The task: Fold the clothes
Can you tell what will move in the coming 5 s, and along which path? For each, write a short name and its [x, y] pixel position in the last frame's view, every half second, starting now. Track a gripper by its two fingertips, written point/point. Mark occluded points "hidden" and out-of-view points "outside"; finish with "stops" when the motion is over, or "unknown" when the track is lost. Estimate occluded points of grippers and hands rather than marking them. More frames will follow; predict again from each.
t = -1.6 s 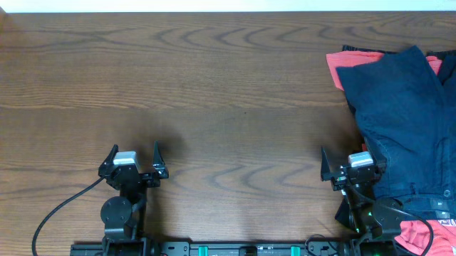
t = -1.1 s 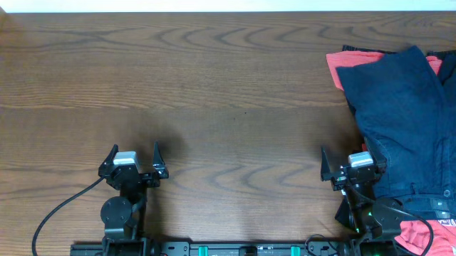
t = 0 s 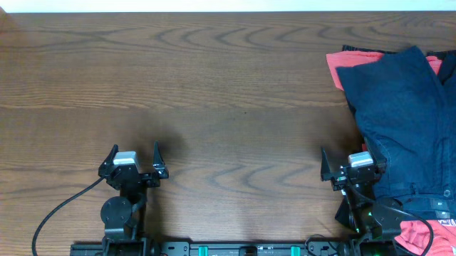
robot's right gripper: [323, 147]/[363, 138] [323, 147]/[363, 138] [323, 147]/[363, 138] [327, 142]/[356, 143] [320, 146]/[352, 147] [328, 147]/[364, 151] [336, 133]/[375, 142] [339, 113]/[380, 123] [340, 123]/[381, 133] [344, 141]/[385, 153] [362, 136]/[398, 154]

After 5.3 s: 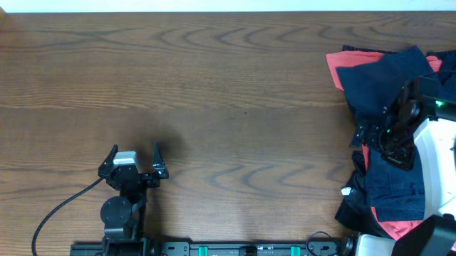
navy blue shorts: [418, 134] [418, 134] [418, 134] [418, 134] [418, 134] [418, 134] [413, 131] [395, 127] [368, 127] [344, 131] [328, 142]
robot's right gripper: [352, 144]/[387, 161] [367, 146]/[397, 165] [353, 135]/[378, 147] [369, 141]/[399, 158] [365, 143]/[386, 155] [375, 147]/[375, 147] [365, 145]/[365, 145] [352, 115]/[352, 115] [303, 118]/[303, 118] [265, 148]/[265, 148] [236, 176]/[262, 160]

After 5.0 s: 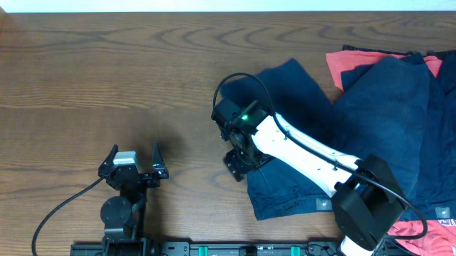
navy blue shorts: [328, 142] [326, 144] [326, 144] [326, 144] [326, 144] [326, 144] [326, 144] [326, 144] [326, 144] [326, 144] [307, 135]
robot's left gripper: [120, 147]/[156, 143] [125, 148]/[160, 143] [122, 127]/[156, 119] [161, 107]/[190, 102] [181, 115]/[202, 112] [180, 82]/[203, 84] [194, 87]/[211, 90] [209, 83]/[226, 87] [213, 88]/[234, 93] [229, 92]/[235, 93] [224, 87]/[224, 88]
robot's right gripper: [236, 176]/[262, 160] [240, 120]/[275, 107] [243, 108]/[280, 96] [244, 109]/[281, 96] [252, 107]/[291, 92] [254, 109]/[293, 94] [269, 118]/[310, 101] [275, 127]/[316, 110] [273, 128]/[315, 111] stops

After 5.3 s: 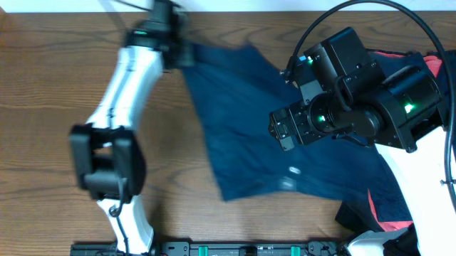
navy blue shorts: [288, 125] [240, 118] stops
robot's left gripper: [173, 57]/[173, 57] [134, 73]/[141, 70] [126, 77]/[145, 68] [100, 90]/[118, 78] stops
robot's right gripper: [271, 129]/[312, 112] [242, 132]/[279, 113] [205, 167]/[234, 145] [206, 188]/[232, 168] [205, 201]/[230, 179] [187, 208]/[207, 181] [222, 167]/[243, 155] [260, 150]/[260, 150] [267, 152]/[267, 152] [289, 156]/[289, 156] [290, 168]/[290, 168]

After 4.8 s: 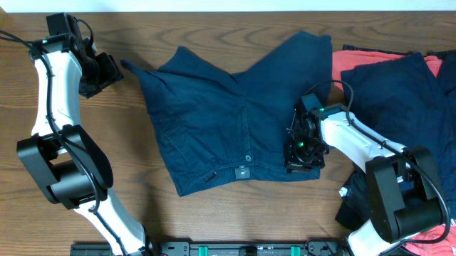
navy blue shorts: [240, 118] [240, 118] [240, 118] [240, 118] [243, 119] [256, 122] [270, 124] stops
robot's left gripper: [103, 90]/[121, 78] [103, 90]/[122, 79] [106, 90]/[124, 78] [111, 88]/[128, 76] [111, 88]/[129, 75] [111, 88]/[129, 76] [115, 87]/[132, 75] [118, 90]/[135, 77] stops
robot's right gripper: [288, 171]/[288, 171] [313, 161]/[313, 161] [305, 161]/[305, 161] [304, 144]/[304, 144] [303, 147]/[303, 147] [316, 145]/[316, 145] [348, 138]/[348, 138] [357, 107]/[364, 110] [258, 139]/[283, 134] [229, 193]/[251, 179] [231, 227]/[250, 209]

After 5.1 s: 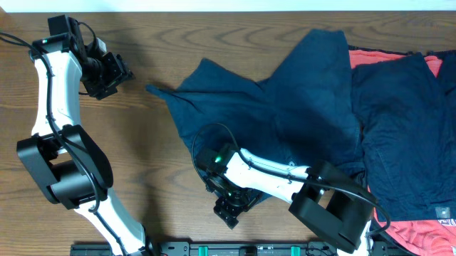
navy blue shorts: [270, 124] [270, 124] [270, 124] [270, 123] [270, 118] [270, 116] [269, 116] [268, 117] [267, 117] [266, 118] [261, 120]
robot's left gripper: [118, 90]/[135, 77] [118, 90]/[135, 77] [118, 91]/[135, 78] [119, 91]/[135, 78] [119, 91]/[135, 78] [119, 91]/[135, 78] [119, 90]/[136, 77] [120, 90]/[136, 78] [121, 89]/[135, 79] [121, 89]/[135, 79] [127, 92]/[145, 80]
robot's right gripper: [231, 227]/[249, 209] [217, 219]/[231, 194] [228, 231]/[239, 204] [226, 229]/[237, 203] [223, 207]/[231, 186] [223, 203]/[230, 180] [208, 197]/[216, 171] [215, 198]/[220, 180] [220, 190]/[220, 190] [218, 184]/[218, 184] [216, 185]/[216, 185]

